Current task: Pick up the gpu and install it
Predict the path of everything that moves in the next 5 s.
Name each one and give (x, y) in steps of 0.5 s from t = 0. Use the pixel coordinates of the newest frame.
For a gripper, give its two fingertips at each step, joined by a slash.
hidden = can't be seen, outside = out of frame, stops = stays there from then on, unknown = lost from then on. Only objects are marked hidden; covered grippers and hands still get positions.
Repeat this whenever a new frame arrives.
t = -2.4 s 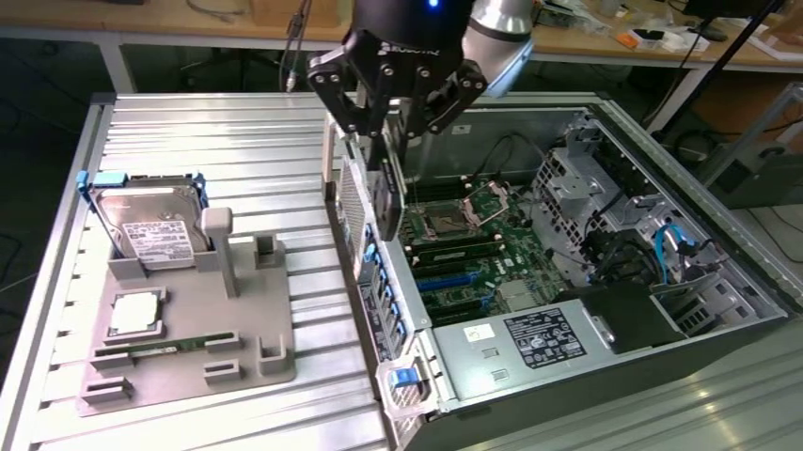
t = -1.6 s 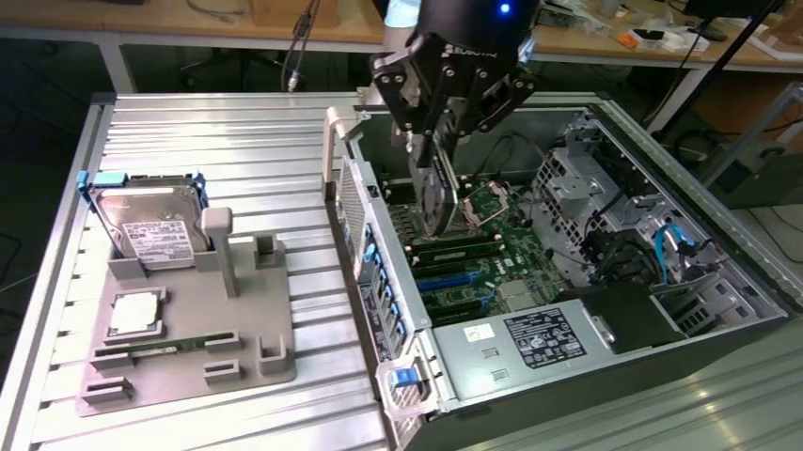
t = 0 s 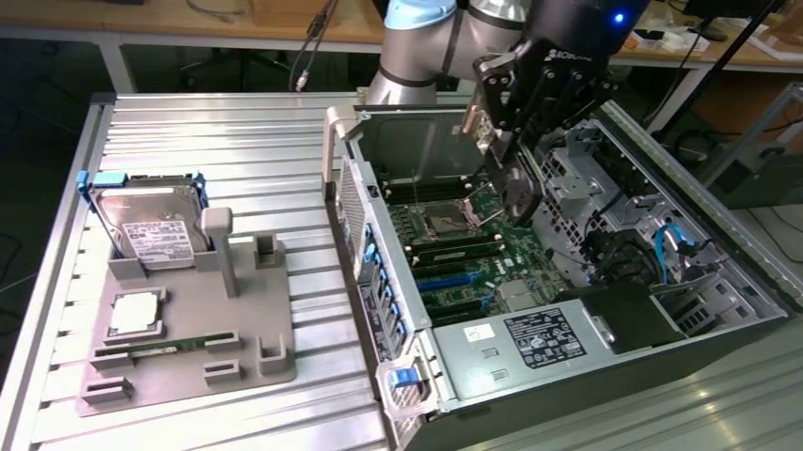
graphics card: (504, 168) (525, 164) (536, 162) (540, 162) (540, 162) (540, 162) (537, 159) (535, 158) stops
gripper: (518, 155)/(503, 155) (541, 154)/(527, 154) (554, 153)/(539, 153) (554, 153)/(539, 153) (554, 153)/(539, 153) (554, 153)/(540, 153) (552, 152)/(539, 154) stops

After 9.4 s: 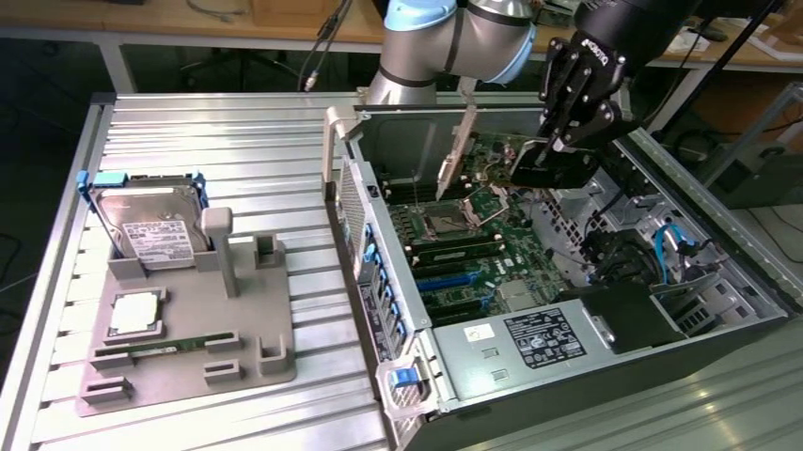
graphics card: (522, 159) (522, 161) (522, 161) (520, 165) (518, 170) (515, 175) (512, 180) (509, 185) (504, 190) (500, 194) (496, 197)
gripper: (539, 150)/(545, 162) (539, 151)/(546, 162) (539, 151)/(547, 162) (539, 151)/(546, 162) (536, 157)/(544, 168) (534, 163)/(541, 174) (530, 169)/(537, 180) (526, 174)/(532, 185) (521, 177)/(527, 187) (515, 179)/(521, 190) (511, 183)/(517, 194)

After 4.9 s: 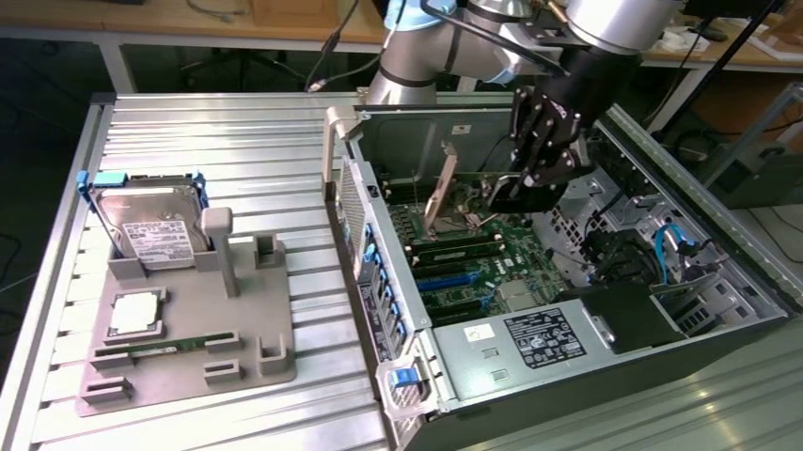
graphics card: (497, 197) (494, 200) (491, 202) (491, 203) (491, 203) (491, 203) (491, 203) (493, 204) (490, 210) (486, 216) (480, 224)
gripper: (512, 182)/(518, 193) (508, 187)/(514, 197) (505, 191)/(511, 202) (505, 191)/(511, 202) (505, 191)/(511, 202) (505, 192)/(510, 202) (504, 192)/(510, 202) (509, 192)/(515, 202) (506, 197)/(512, 207) (503, 204)/(509, 214) (497, 211)/(503, 221)

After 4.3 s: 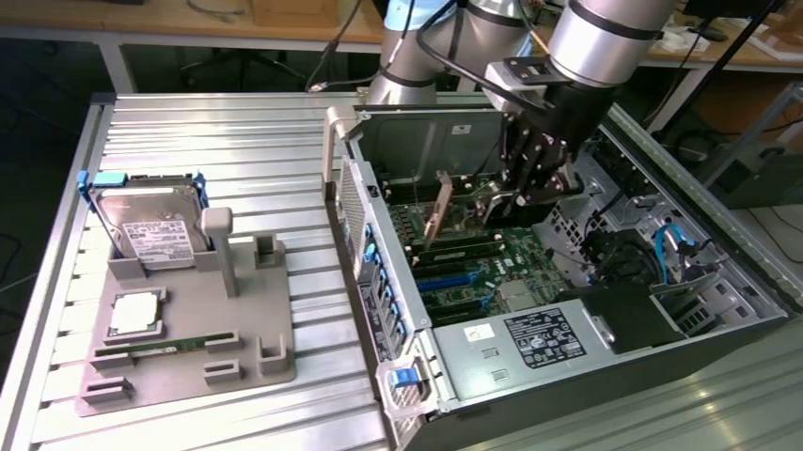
graphics card: (488, 213) (483, 221) (477, 229) (472, 237) (466, 244) (460, 250) (454, 254) (452, 256) (450, 258) stops
gripper: (504, 200)/(511, 210) (500, 208)/(507, 219) (491, 215)/(498, 225) (485, 224)/(491, 234) (479, 232)/(485, 243) (473, 238)/(478, 249) (464, 244)/(470, 254) (457, 248)/(463, 259) stops

